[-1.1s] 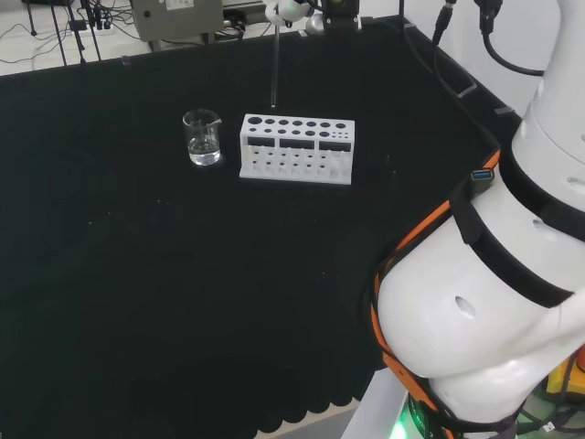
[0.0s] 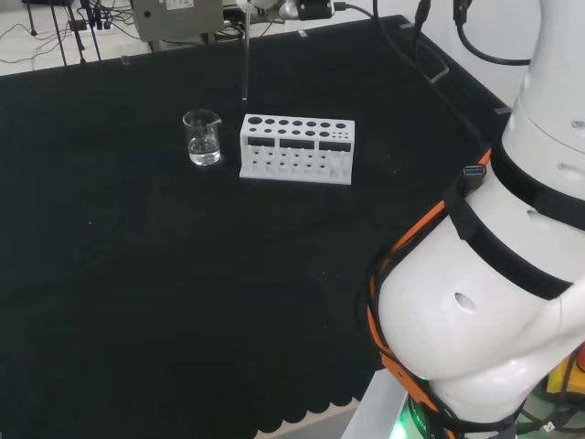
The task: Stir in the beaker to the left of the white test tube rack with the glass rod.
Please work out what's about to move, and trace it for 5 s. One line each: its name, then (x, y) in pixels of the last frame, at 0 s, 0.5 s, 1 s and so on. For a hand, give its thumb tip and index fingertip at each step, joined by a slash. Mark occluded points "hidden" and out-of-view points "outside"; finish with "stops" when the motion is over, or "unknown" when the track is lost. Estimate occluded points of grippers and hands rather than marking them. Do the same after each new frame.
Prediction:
glass stirring rod: (247, 48) (215, 52) (205, 56) (201, 60) (203, 71) (206, 84) (206, 93) (201, 95) (197, 97) (199, 97) (210, 94)
five-fingered robot hand: (252, 5)/(244, 9) (221, 8)/(213, 12) (211, 12)/(203, 16) (207, 15)/(198, 20) (208, 26)/(200, 32) (210, 39)/(202, 45) (209, 47)/(202, 54) (204, 50)/(197, 56) (199, 52)/(192, 58) (202, 52)/(194, 58) (214, 48)/(206, 54)

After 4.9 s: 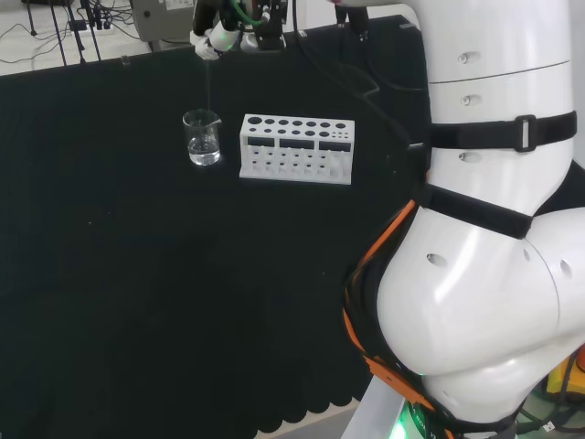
glass stirring rod: (209, 94) (215, 92) (194, 97) (192, 95) (208, 94) (201, 93) (196, 92) (207, 91) (206, 93) (192, 96) (189, 98)
five-fingered robot hand: (212, 48)/(205, 55) (220, 46)/(212, 52) (197, 52)/(189, 59) (195, 49)/(187, 56) (211, 49)/(204, 55) (205, 48)/(197, 54) (199, 46)/(192, 52) (211, 45)/(203, 51) (210, 47)/(202, 54) (195, 51)/(188, 58) (191, 54)/(184, 60)

